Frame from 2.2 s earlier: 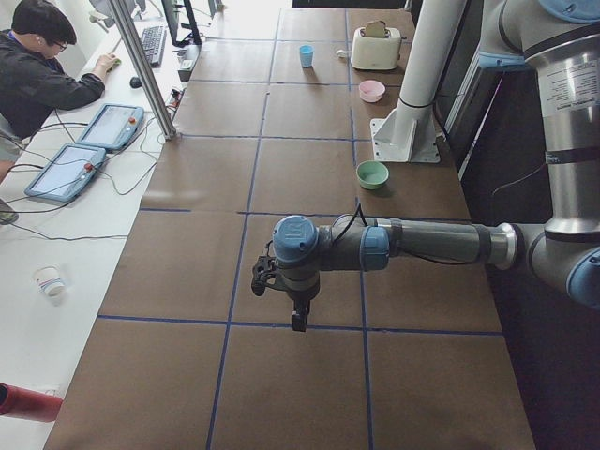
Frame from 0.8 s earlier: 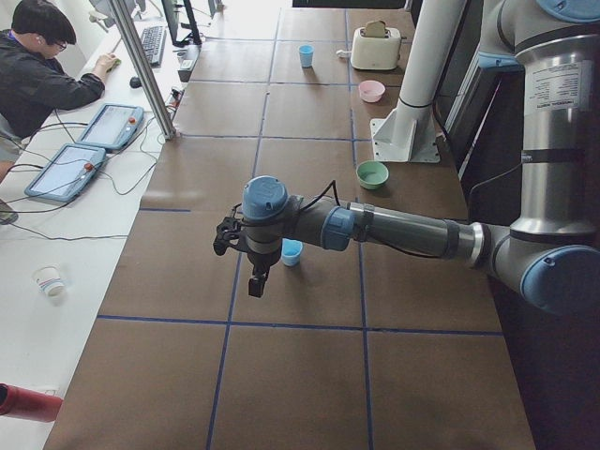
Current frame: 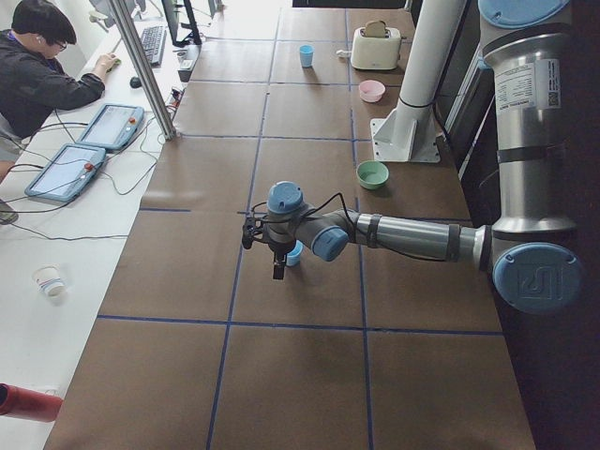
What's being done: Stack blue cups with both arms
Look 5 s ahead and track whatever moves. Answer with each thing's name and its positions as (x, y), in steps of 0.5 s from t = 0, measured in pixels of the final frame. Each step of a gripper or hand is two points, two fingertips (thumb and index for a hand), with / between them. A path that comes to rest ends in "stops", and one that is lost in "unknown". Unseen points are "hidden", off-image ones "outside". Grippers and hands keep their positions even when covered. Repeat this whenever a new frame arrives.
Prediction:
light blue cup: (292, 252) (290, 252) (289, 252) (286, 234) (280, 199) (282, 169) (290, 144) (294, 129) stops
robot's left gripper: (279, 277)/(283, 251) (287, 277)/(289, 252) (293, 273)/(294, 253) (294, 261)/(294, 260) (286, 226)/(286, 225) (279, 159)/(279, 158) (290, 132)/(290, 132) (296, 136)/(296, 135) (296, 134)/(295, 121) (292, 135)/(293, 118) (271, 188)/(280, 169)

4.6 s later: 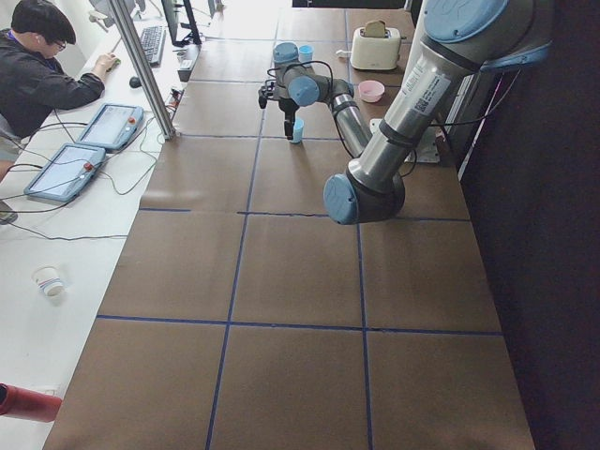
light blue cup: (306, 56) (306, 56) (306, 56) (306, 56) (306, 56) (306, 56) (306, 56) (307, 55) (299, 60) (288, 66) (284, 77)
robot's left gripper: (291, 139)/(293, 122) (267, 197)/(277, 177) (254, 294)/(266, 264) (280, 332)/(287, 298) stops
robot's right gripper: (313, 11)/(312, 4) (313, 12)/(311, 5) (311, 13)/(309, 6) (310, 20)/(308, 13) (308, 36)/(307, 29) (309, 48)/(308, 40) (310, 55)/(309, 47) (310, 61)/(309, 54) (309, 59)/(309, 58) (294, 63)/(294, 63) (285, 81)/(285, 81)

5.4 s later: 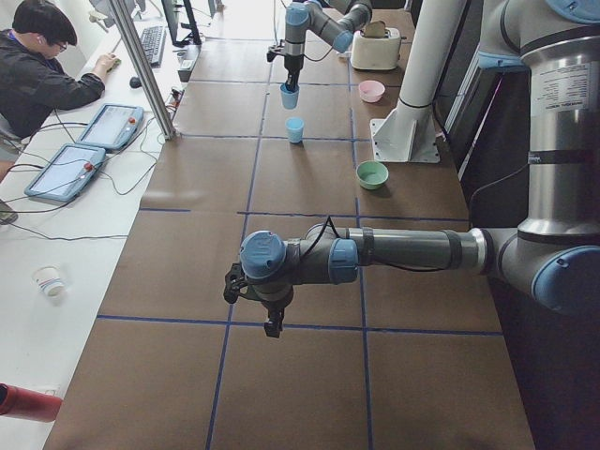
light blue cup: (290, 96) (295, 108) (295, 120) (294, 127) stops
person's hand: (113, 56)/(121, 60) (113, 56)/(121, 60) (113, 56)/(121, 60) (113, 56)/(121, 60) (113, 56)/(121, 60) (113, 56)/(121, 60) (113, 56)/(121, 60) (113, 56)/(122, 60) (107, 54)/(115, 57) (84, 45)/(88, 44) (60, 36)/(61, 31)
robot's left gripper: (279, 329)/(287, 294) (280, 329)/(287, 294) (280, 328)/(287, 294) (280, 328)/(287, 294) (276, 338)/(285, 303) (275, 337)/(284, 303) (277, 338)/(286, 304) (282, 339)/(290, 305) (291, 345)/(298, 310) stops
robot's right gripper: (292, 100)/(292, 99) (298, 112)/(298, 112) (297, 114)/(298, 112) (292, 112)/(297, 104) (271, 73)/(273, 64) (275, 39)/(274, 31) (302, 17)/(298, 11) (316, 9)/(314, 3) stops

